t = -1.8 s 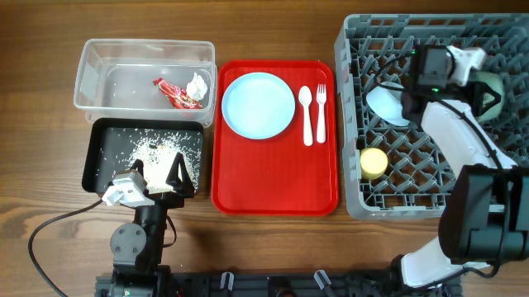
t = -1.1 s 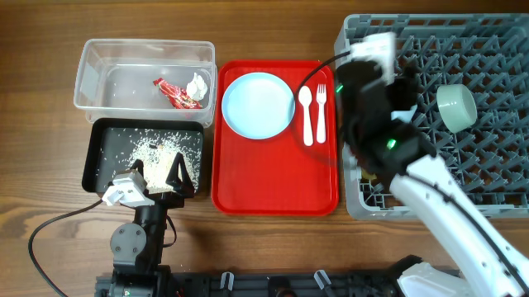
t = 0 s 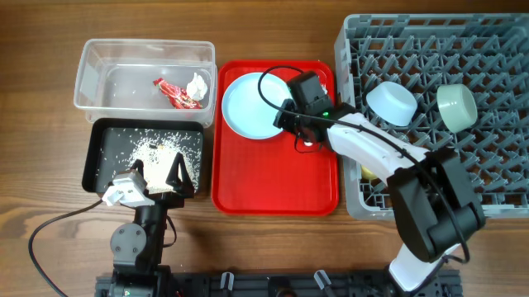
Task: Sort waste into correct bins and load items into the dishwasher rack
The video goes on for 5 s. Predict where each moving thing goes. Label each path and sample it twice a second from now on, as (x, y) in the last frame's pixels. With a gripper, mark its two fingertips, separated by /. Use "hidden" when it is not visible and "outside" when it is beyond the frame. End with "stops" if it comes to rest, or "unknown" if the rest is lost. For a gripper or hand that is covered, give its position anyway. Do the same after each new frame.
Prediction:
light blue plate: (258, 106) (288, 92) (319, 79) (370, 64) (479, 47) (457, 48) (442, 43) (432, 44) (422, 45) (417, 46) (417, 46)
robot's right gripper: (278, 116)/(293, 124) (279, 130)/(281, 131) (304, 114)/(304, 114) (439, 82)/(439, 82) (506, 62)/(507, 62) (481, 40)/(481, 40) (466, 32)/(466, 31) (446, 36)/(447, 36) (435, 22)/(464, 18) (323, 65)/(352, 46) (266, 121)/(294, 112)

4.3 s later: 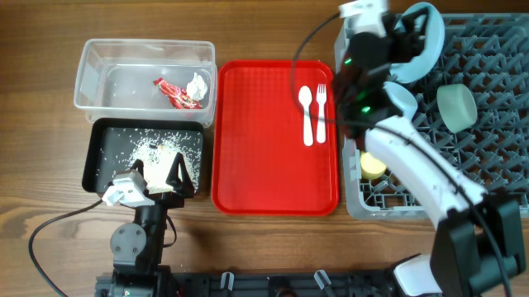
white plastic spoon: (307, 115) (307, 115) (307, 115) (307, 115) (304, 115) (295, 114) (304, 99) hidden hidden (360, 104) (360, 104)
robot's right gripper: (385, 18)/(417, 11) (276, 114)/(305, 99) (295, 104)/(320, 105) (295, 110)/(316, 110) (297, 118)/(309, 118) (294, 124)/(294, 124) (321, 88)/(322, 88) (373, 85)/(377, 85) (309, 99)/(326, 95) (306, 104)/(322, 101) (314, 110)/(328, 107)

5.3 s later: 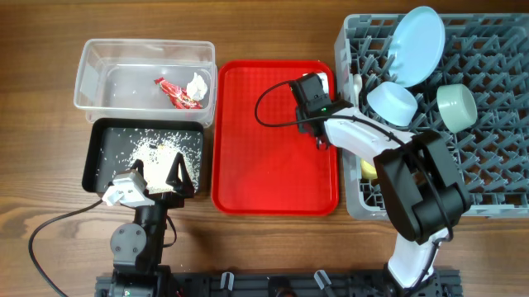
robot's right gripper: (317, 114)/(319, 113) (319, 90)/(320, 90) (369, 77)/(370, 77) (354, 77)/(377, 77) (335, 123)/(380, 104) (350, 130)/(401, 101) (373, 158)/(426, 138) (383, 153)/(435, 145) (380, 150)/(429, 143) (377, 153)/(424, 147) (377, 153)/(424, 147)

